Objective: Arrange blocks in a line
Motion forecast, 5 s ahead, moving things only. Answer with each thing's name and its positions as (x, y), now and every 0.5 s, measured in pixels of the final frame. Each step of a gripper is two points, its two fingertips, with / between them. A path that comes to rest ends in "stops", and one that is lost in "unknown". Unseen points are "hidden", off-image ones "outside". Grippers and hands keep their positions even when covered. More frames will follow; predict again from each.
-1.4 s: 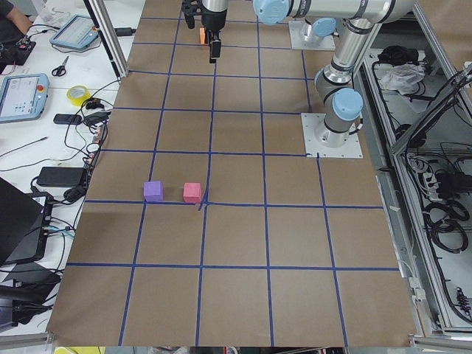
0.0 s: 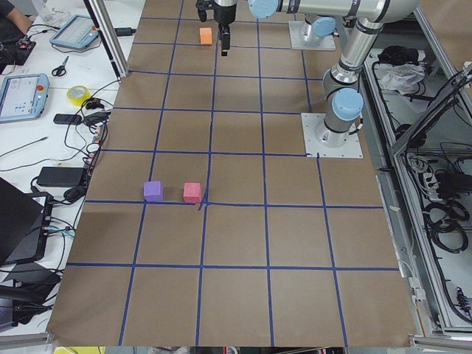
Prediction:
orange cube: (206, 36) (206, 36) (206, 36) (206, 36) (206, 36) (204, 36) (200, 35) (196, 57) (200, 68) (204, 74) (204, 74)
robot's right gripper: outside outside (203, 16)/(203, 6) (204, 35)/(203, 25) (204, 40)/(202, 30) (202, 38)/(201, 32) (196, 37)/(197, 31) (191, 57)/(193, 51) (196, 74)/(198, 68) (200, 76)/(201, 70) (201, 78)/(201, 69)

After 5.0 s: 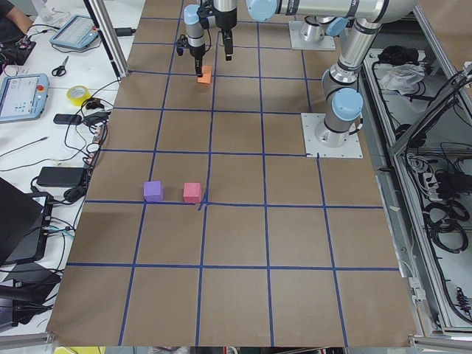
orange cube: (204, 74) (204, 74) (204, 74) (204, 74) (204, 74) (204, 74) (204, 74) (204, 74) (201, 75) (194, 78) (178, 103)
robot's left gripper: (229, 61)/(226, 46) (229, 62)/(226, 47) (227, 63)/(225, 49) (216, 64)/(213, 49) (207, 61)/(206, 47) (210, 65)/(209, 53) (206, 72)/(206, 60) (206, 79)/(206, 67) (204, 79)/(204, 71) (194, 79)/(194, 74) (178, 103)/(176, 97)
robot's right gripper: (201, 78)/(201, 69) (196, 71)/(197, 59) (191, 32)/(193, 22) outside outside stops

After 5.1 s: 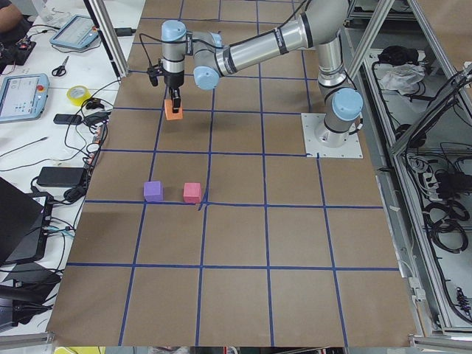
orange cube: (173, 110) (172, 136) (170, 162) (170, 177) (171, 182) (172, 186) (171, 190) stops
robot's left gripper: (176, 113)/(174, 106) (172, 151)/(170, 142) (171, 174)/(169, 164) (170, 182)/(169, 172) (172, 187)/(172, 177) (173, 191)/(173, 181) (173, 193)/(173, 183) (172, 198)/(173, 188) (173, 198)/(173, 188) (173, 197)/(174, 187) (170, 197)/(171, 178)

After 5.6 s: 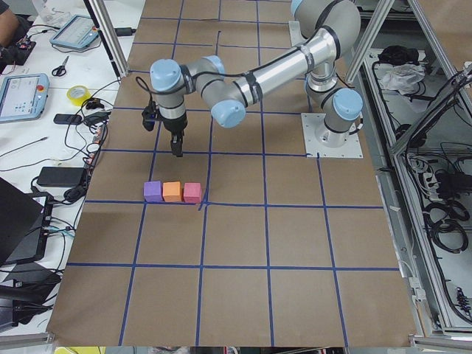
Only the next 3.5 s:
robot's left gripper: (180, 156)/(181, 136) (195, 91)/(194, 75) (213, 56)/(212, 43) (222, 54)/(221, 40) stops

